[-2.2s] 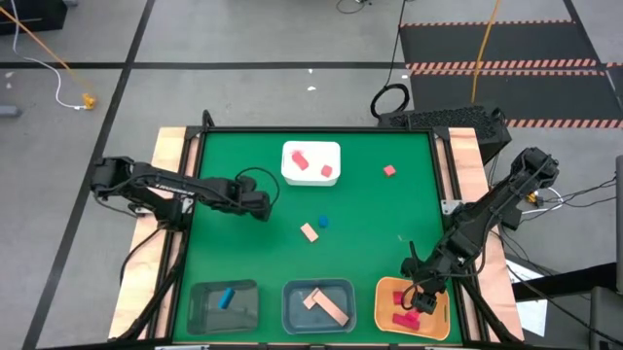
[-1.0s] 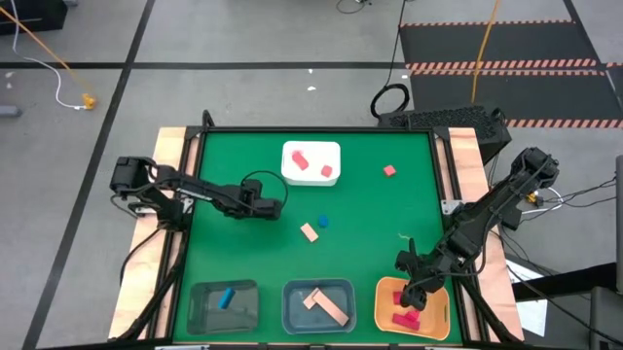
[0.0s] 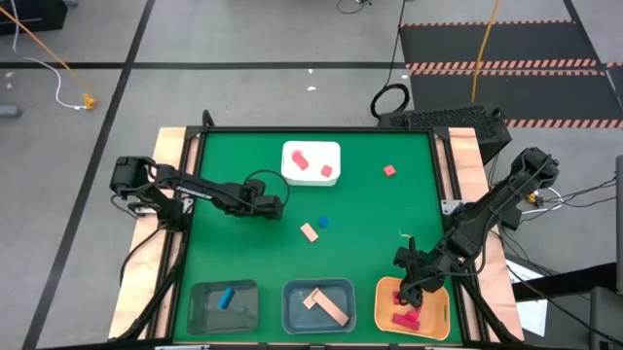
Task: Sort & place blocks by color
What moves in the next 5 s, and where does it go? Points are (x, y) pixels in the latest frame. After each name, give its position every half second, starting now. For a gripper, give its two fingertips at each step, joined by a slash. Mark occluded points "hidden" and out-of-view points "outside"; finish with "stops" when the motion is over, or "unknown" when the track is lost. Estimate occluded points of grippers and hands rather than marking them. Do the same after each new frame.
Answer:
robot's left gripper: (259, 205)/(269, 206) (269, 214)/(278, 217) (270, 279)/(274, 284) (230, 312)/(235, 318) (216, 310)/(224, 315) (218, 310)/(232, 316) (243, 314)/(252, 320) (281, 258)/(288, 267) (293, 236)/(300, 245) (294, 231)/(302, 240) (296, 219)/(304, 227)
robot's right gripper: (398, 297)/(402, 286) (397, 298)/(403, 287) (391, 305)/(392, 293) (368, 284)/(367, 273) (347, 230)/(351, 220) (334, 234)/(339, 225) (325, 231)/(330, 222) (321, 225)/(324, 211) (316, 227)/(321, 214) (318, 226)/(323, 214) (317, 226)/(320, 221)

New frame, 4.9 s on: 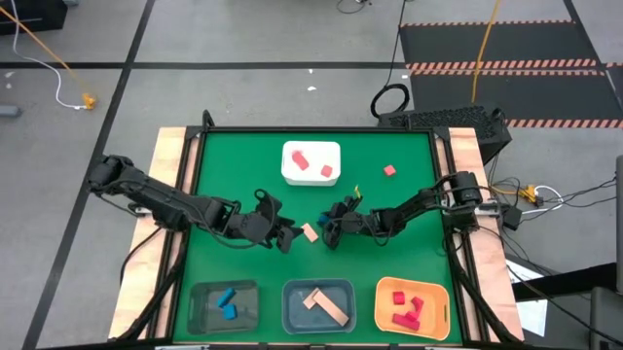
short blue cylinder: (324, 220) (321, 223) (323, 220) hidden (295, 203) (295, 203) hidden hidden (295, 203) stops
plain wooden block: (310, 232) (310, 232) (310, 232) (310, 232) (310, 232) (310, 232) (310, 232) (314, 231) (316, 236) (313, 259) (310, 282)
robot's left gripper: (295, 222)/(304, 229) (298, 217)/(307, 223) (310, 214)/(316, 219) (316, 224)/(321, 230) (299, 231)/(305, 243) (308, 230)/(306, 245) (314, 218)/(309, 233) (315, 224)/(309, 237) (312, 228)/(311, 236) (318, 235)/(317, 243) (308, 275)/(305, 284)
robot's right gripper: (318, 223)/(321, 218) (315, 226)/(316, 217) (318, 225)/(318, 215) (318, 227)/(318, 219) (325, 222)/(328, 215) (330, 232)/(334, 222) (337, 234)/(341, 224) (337, 229)/(342, 219) (338, 230)/(342, 220) stops

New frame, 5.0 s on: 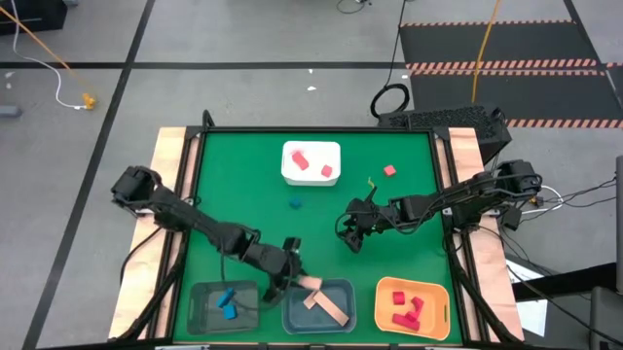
plain wooden block: (310, 282) (314, 294) (318, 305) (320, 312) stops
pink cube: (389, 170) (389, 170) (389, 170) hidden (389, 170) hidden hidden hidden (348, 148) (331, 154) (329, 158)
robot's left gripper: (308, 275)/(305, 284) (299, 297)/(295, 306) (310, 295)/(305, 310) (318, 279)/(312, 297) (325, 233)/(321, 252) (324, 213)/(323, 231) (324, 205)/(324, 223) (318, 198)/(322, 214) (306, 161)/(316, 175) (301, 154)/(311, 167) (286, 171)/(293, 184)
robot's right gripper: (338, 233)/(343, 224) (338, 232)/(344, 225) (338, 230)/(344, 223) (362, 196)/(370, 190) (381, 173)/(394, 167) (381, 171)/(394, 164) (381, 174)/(391, 169) (383, 172)/(388, 169) (346, 148)/(348, 146) (326, 152)/(329, 150) (324, 158)/(329, 154)

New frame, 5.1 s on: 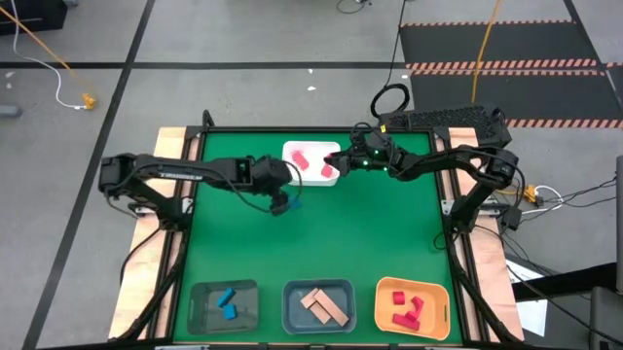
short blue cylinder: (295, 203) hidden hidden hidden (286, 211) (273, 230) (257, 253) (241, 275) (230, 293) (235, 294) (241, 295)
robot's left gripper: (285, 178)/(291, 192) (288, 193)/(290, 208) (294, 195)/(295, 210) (295, 205)/(295, 210) (288, 206)/(288, 207) (278, 225)/(278, 225) (248, 269)/(248, 269) (212, 303)/(212, 303) (220, 300)/(220, 301) (228, 291)/(228, 297) (240, 283)/(239, 288)
robot's right gripper: (324, 158)/(329, 155) (326, 155)/(333, 150) (336, 154)/(342, 148) (339, 159)/(347, 153) (355, 176)/(362, 170) (385, 201)/(395, 194) (398, 214)/(404, 202) (378, 215)/(379, 203) (375, 212)/(373, 201) stops

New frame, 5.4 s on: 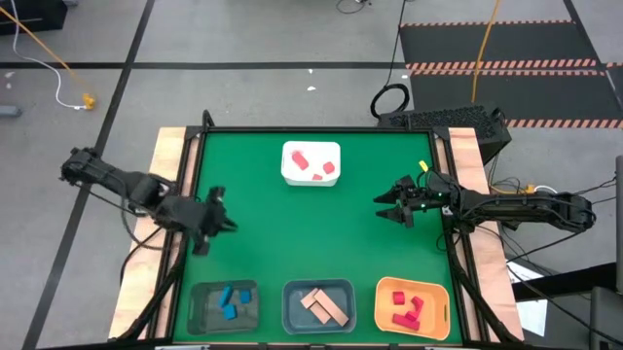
robot's left gripper: (239, 231)/(238, 234) (231, 199)/(231, 203) (250, 190)/(250, 194) stops
robot's right gripper: (376, 213)/(374, 202) (376, 213)/(374, 202) (376, 213)/(374, 202) (376, 213)/(374, 202) (376, 213)/(374, 202) (376, 213)/(374, 202) (376, 213)/(374, 202) (376, 213)/(374, 202) (379, 230)/(374, 217) stops

